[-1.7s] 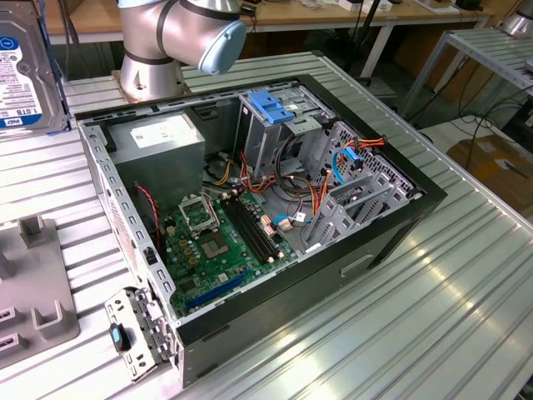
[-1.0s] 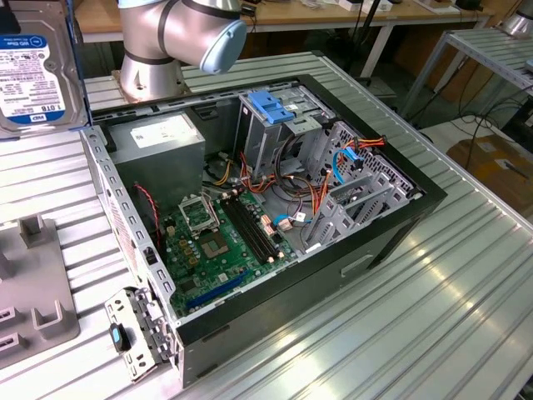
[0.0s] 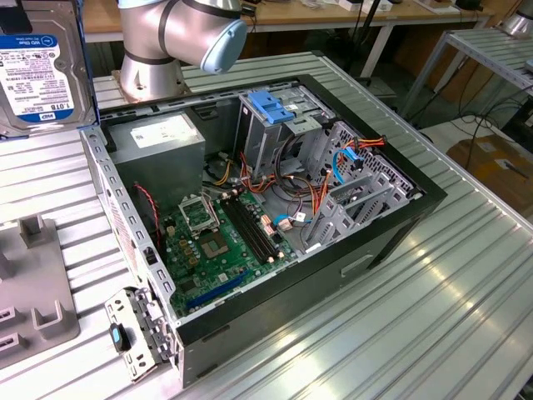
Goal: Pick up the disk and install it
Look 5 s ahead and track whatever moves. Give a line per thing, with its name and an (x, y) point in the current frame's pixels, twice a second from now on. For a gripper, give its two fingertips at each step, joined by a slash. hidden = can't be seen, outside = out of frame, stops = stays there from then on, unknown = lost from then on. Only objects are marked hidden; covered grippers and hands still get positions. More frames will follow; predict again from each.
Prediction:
hard disk in blue caddy: (28, 67) (31, 66) (41, 65) (57, 63) (81, 61) (93, 60) (96, 59) (102, 58) (115, 56) (133, 54) (151, 52)
gripper: (20, 26)/(23, 39) (22, 26)/(25, 39) (32, 25)/(35, 38) (56, 24)/(60, 35) (80, 22)/(85, 33) (92, 21)/(97, 32) (92, 21)/(98, 32) (100, 20)/(105, 32) (114, 20)/(120, 31) (128, 19)/(134, 29) (151, 17)/(158, 27)

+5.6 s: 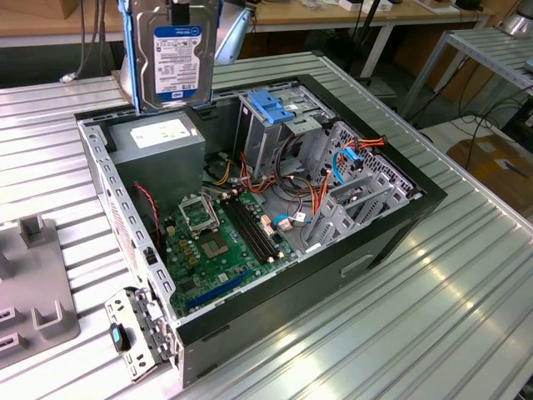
hard disk in blue caddy: (172, 50) (194, 48) (206, 47) (212, 46) (212, 46) (216, 46) (220, 45) (224, 45) (228, 44) stops
gripper: (173, 16)/(180, 26) (198, 14)/(206, 24) (210, 13)/(218, 23) (213, 13)/(221, 22) (213, 13)/(221, 22) (213, 13)/(221, 22) (219, 13)/(227, 22) (228, 12)/(237, 21) (232, 12)/(241, 21) stops

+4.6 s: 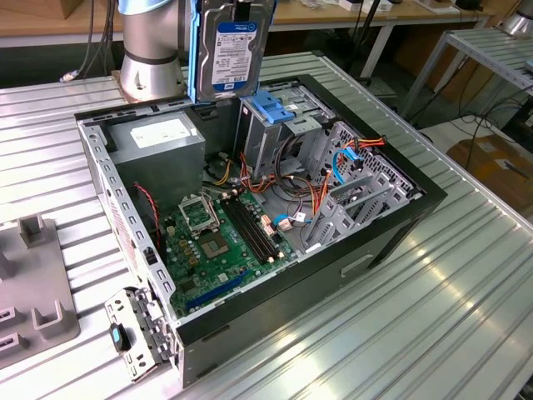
hard disk in blue caddy: (230, 44) (232, 44) (240, 43) (247, 42) (256, 42) (258, 41) (259, 41) (260, 41) (265, 40) (274, 39) (282, 40)
gripper: (232, 12)/(241, 21) (234, 12)/(242, 21) (241, 11)/(250, 20) (253, 11)/(262, 19) (259, 10)/(268, 19) (262, 10)/(271, 19) (262, 10)/(271, 19) (263, 10)/(272, 19) (271, 10)/(280, 18) (283, 9)/(293, 17) (285, 9)/(294, 17)

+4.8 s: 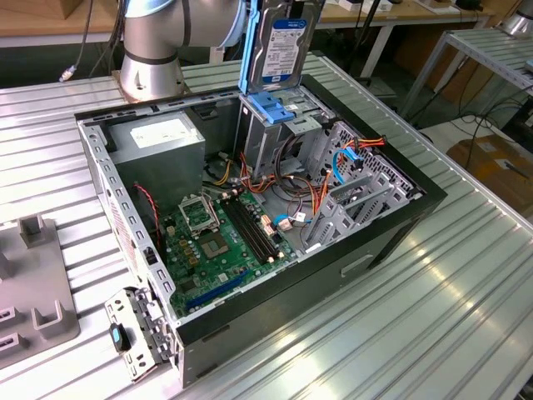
hard disk in blue caddy: (280, 38) (284, 43) (289, 48) (293, 52) (294, 53) (297, 55) (306, 58) (313, 62) (320, 67) (327, 72) (334, 77)
gripper: (284, 9)/(294, 17) (288, 12)/(297, 20) (294, 16)/(304, 24) (301, 21)/(311, 30) (302, 22)/(312, 31) (304, 23)/(314, 32) (314, 26)/(324, 35) (322, 29)/(333, 38) (331, 33)/(342, 42) (339, 38)/(350, 47) (345, 43)/(357, 52)

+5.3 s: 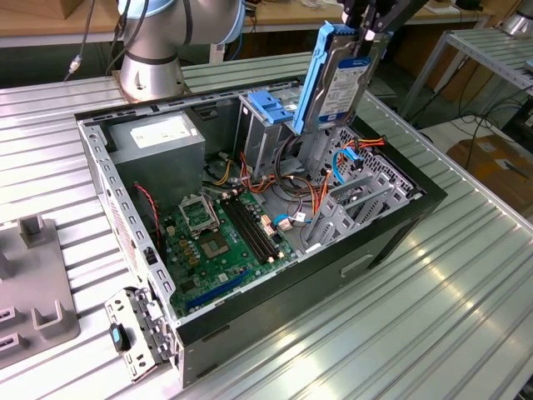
hard disk in blue caddy: (338, 79) (342, 82) (345, 84) (346, 85) (346, 85) (348, 86) (349, 87) (350, 87) (351, 89) (354, 91) (369, 105)
gripper: (349, 46)/(361, 55) (353, 49)/(365, 58) (353, 49)/(365, 58) (355, 50)/(367, 60) (355, 50)/(367, 60) (357, 52)/(369, 61) (358, 53)/(371, 63) (359, 53)/(371, 63) (359, 53)/(371, 63) (364, 57)/(376, 67) (378, 67)/(391, 78)

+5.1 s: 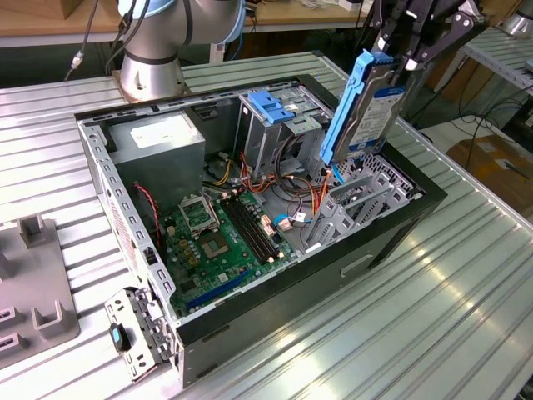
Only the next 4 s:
hard disk in blue caddy: (373, 108) (374, 109) (374, 109) (375, 109) (379, 113) (385, 120) (392, 128) stops
gripper: (382, 71)/(396, 82) (384, 72)/(398, 83) (385, 72)/(398, 83) (385, 73)/(399, 84) (388, 75)/(402, 86) (398, 83)/(413, 95) (406, 90)/(421, 102) stops

